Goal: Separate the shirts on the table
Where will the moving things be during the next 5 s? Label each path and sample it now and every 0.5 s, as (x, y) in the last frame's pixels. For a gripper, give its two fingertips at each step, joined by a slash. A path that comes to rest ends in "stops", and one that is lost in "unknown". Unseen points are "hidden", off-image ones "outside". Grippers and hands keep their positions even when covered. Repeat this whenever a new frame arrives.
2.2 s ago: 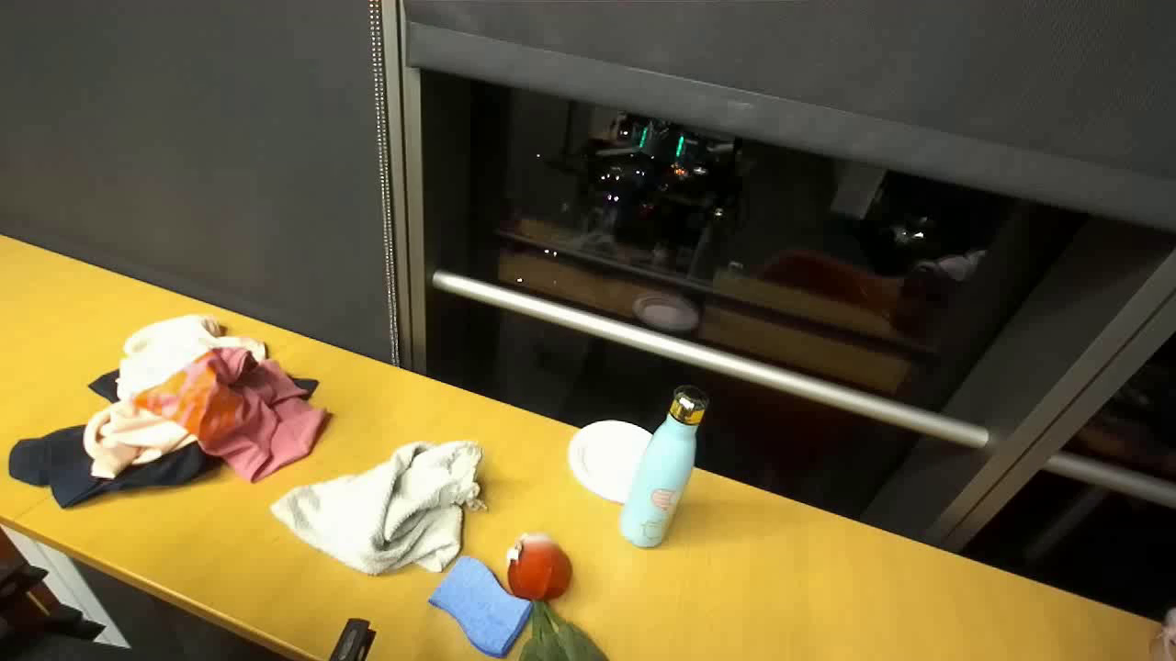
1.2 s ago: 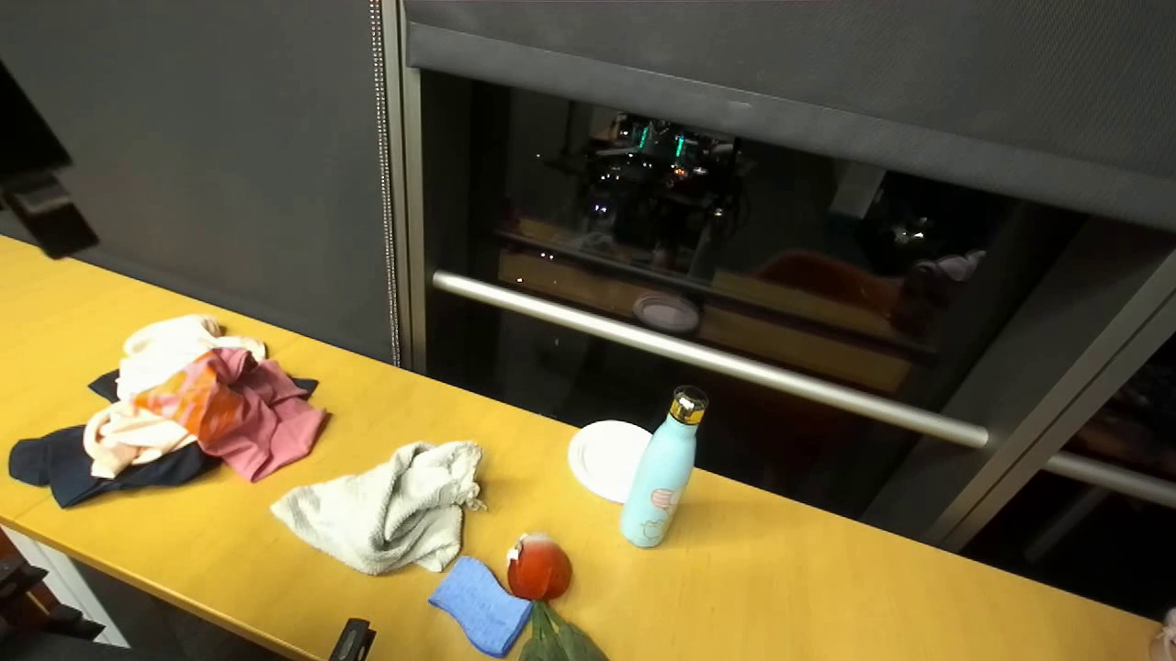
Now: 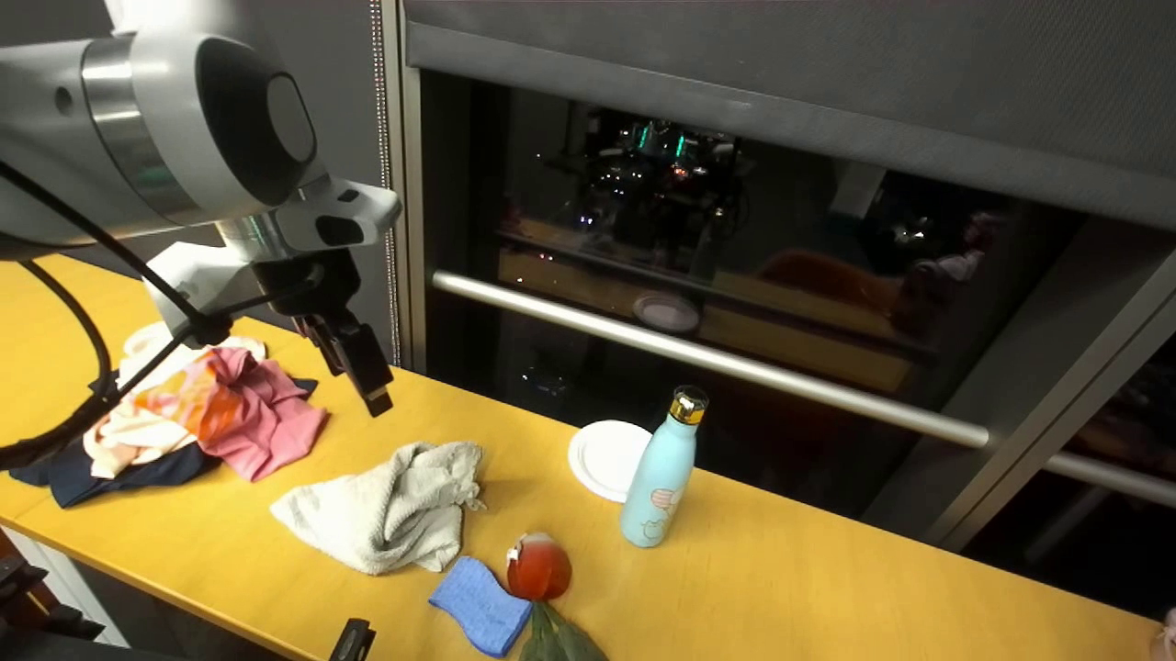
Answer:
white towel: (389, 509) (389, 509) (389, 509) (389, 509) (388, 509) (420, 513) (478, 525) (537, 538) stops
blue sponge: (481, 606) (481, 606) (481, 606) (481, 606) (481, 606) (483, 606) (507, 615) (548, 631) stops
red artificial flower: (548, 597) (548, 597) (548, 597) (548, 597) (548, 597) (548, 597) (567, 605) (603, 621) (612, 624) stops
gripper: (384, 409)/(347, 373) (345, 393)/(316, 350) (347, 446)/(320, 396) (411, 484)/(390, 436) (412, 499)/(393, 455) (427, 500)/(417, 479) (504, 516)/(503, 514) (569, 536)/(569, 534) (577, 539)/(564, 510) (507, 511)/(486, 458) (424, 424)/(409, 370)

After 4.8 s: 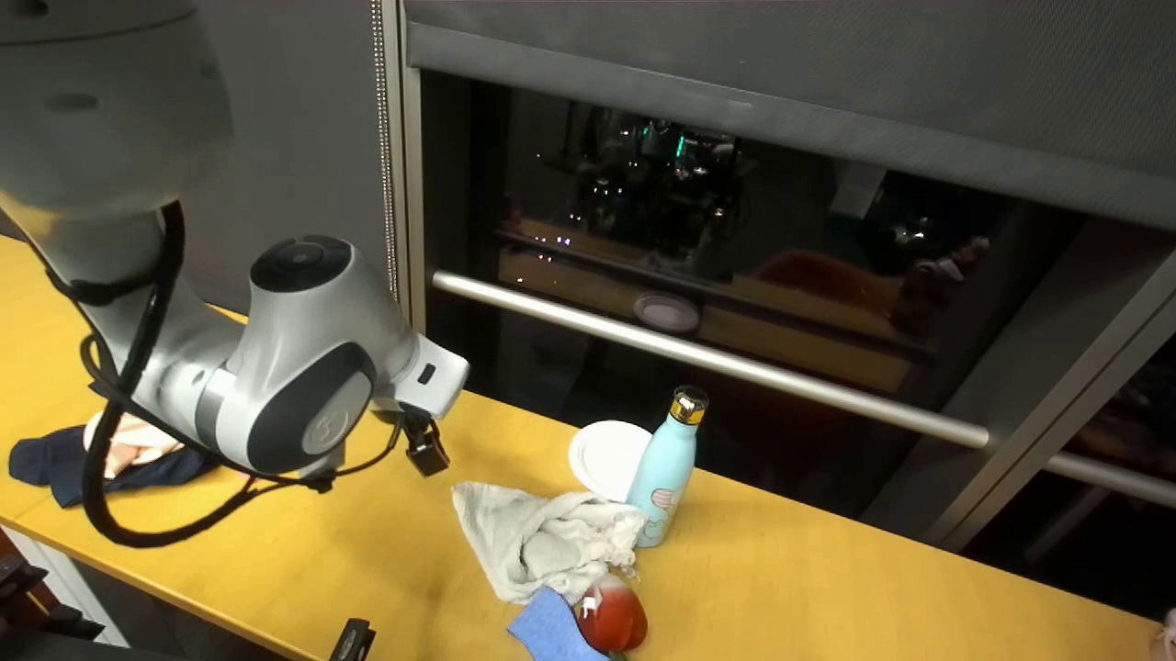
gripper: (442, 463)/(424, 409) (406, 391)/(391, 340) (379, 397)/(357, 352) (366, 401)/(340, 361) (345, 379)/(316, 339) (291, 370)/(257, 330) (257, 366)/(218, 327) (253, 372)/(220, 340) (235, 366)/(225, 356) (224, 360)/(221, 358) (283, 345)/(280, 343)

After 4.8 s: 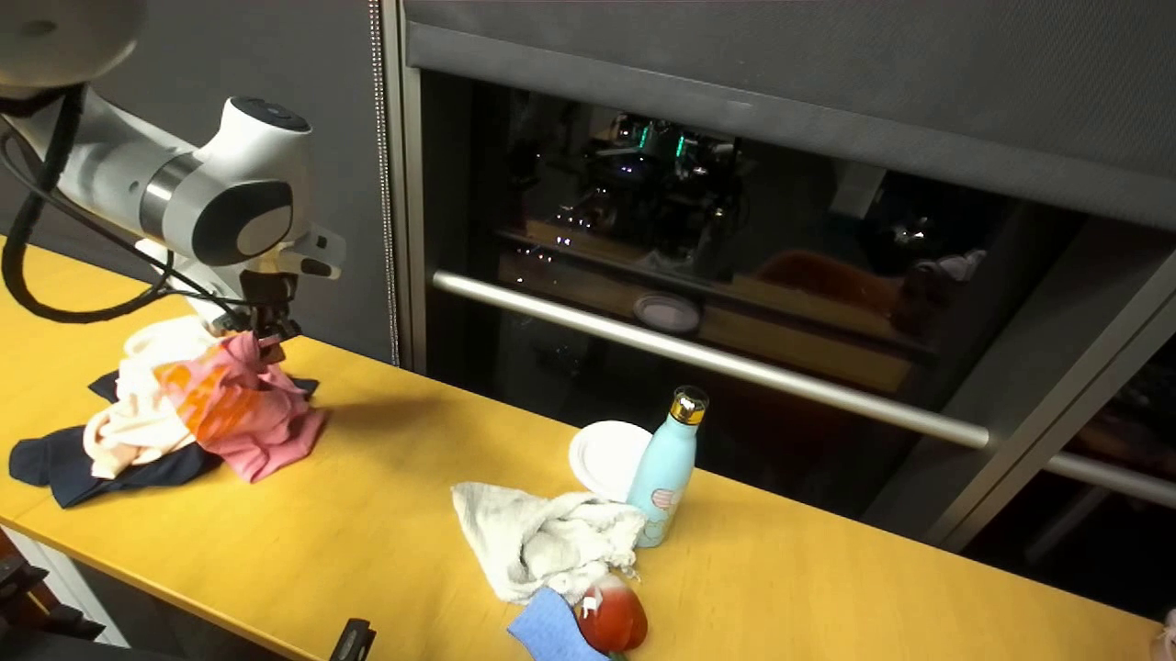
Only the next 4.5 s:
pink shirt with orange print: (244, 404) (197, 430) (143, 450) (106, 451) (262, 494) (306, 504) (333, 477) stops
gripper: (262, 353)/(260, 351) (256, 336)/(254, 334) (106, 331)/(102, 328) (122, 331)/(118, 327) (328, 374)/(325, 371) (367, 377)/(364, 376) (410, 353)/(405, 351) (427, 369)/(405, 358) (424, 371)/(397, 347) (393, 317)/(362, 282)

